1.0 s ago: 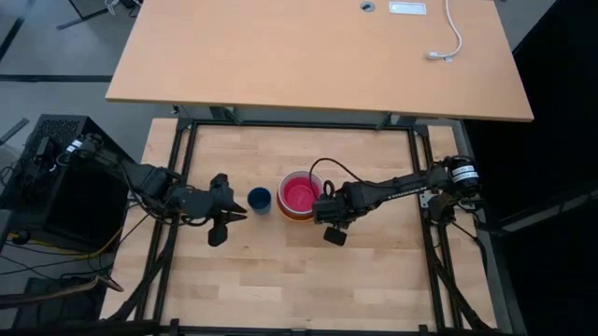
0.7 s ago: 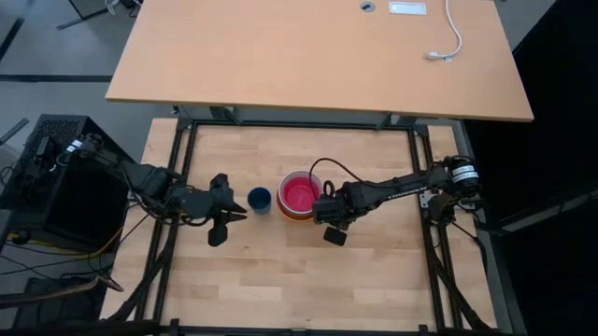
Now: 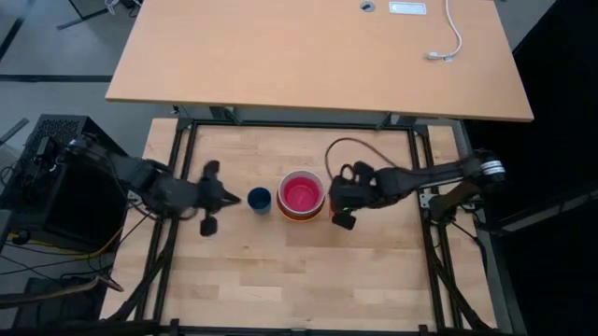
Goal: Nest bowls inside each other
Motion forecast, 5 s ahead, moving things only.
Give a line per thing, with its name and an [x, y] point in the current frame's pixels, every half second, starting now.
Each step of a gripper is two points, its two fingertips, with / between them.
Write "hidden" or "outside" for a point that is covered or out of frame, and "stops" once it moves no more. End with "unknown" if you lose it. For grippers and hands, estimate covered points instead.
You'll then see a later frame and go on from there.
robot's left gripper: [240, 199]/[240, 199] [223, 186]/[223, 186] [227, 184]/[227, 184] [218, 170]/[218, 170] [209, 167]/[209, 167] [210, 167]/[210, 167] [218, 174]/[218, 174] [226, 181]/[226, 181] [232, 188]/[232, 188] stops
robot's right gripper: [341, 194]/[341, 194] [345, 204]/[345, 204] [352, 197]/[352, 197] [365, 182]/[365, 182] [380, 181]/[380, 181] [386, 182]/[386, 182] [382, 188]/[382, 188] [373, 192]/[373, 192] stops

